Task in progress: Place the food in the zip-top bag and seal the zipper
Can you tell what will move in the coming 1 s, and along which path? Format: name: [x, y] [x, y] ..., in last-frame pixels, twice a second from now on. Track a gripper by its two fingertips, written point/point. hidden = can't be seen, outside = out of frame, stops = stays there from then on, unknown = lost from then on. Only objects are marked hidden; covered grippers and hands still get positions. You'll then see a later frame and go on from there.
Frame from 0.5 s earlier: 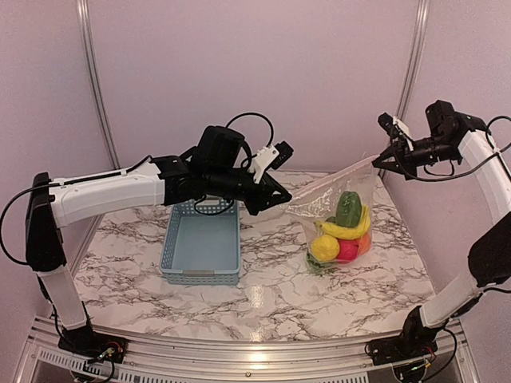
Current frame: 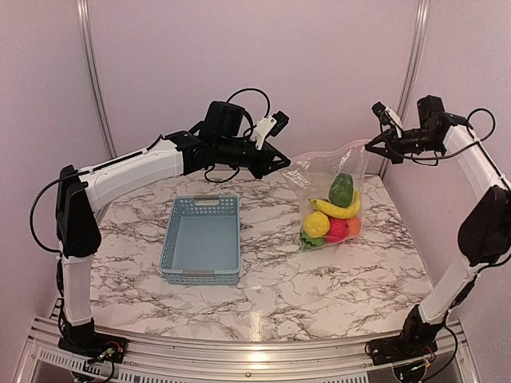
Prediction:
clear zip-top bag of toy food: [329, 195] [332, 207] [338, 229]
robot's left gripper: [288, 163]/[289, 165] [281, 192]/[288, 201] [244, 163]/[269, 179]
robot's right gripper: [366, 148]/[366, 148] [366, 182]/[369, 172] [372, 164]/[383, 145]

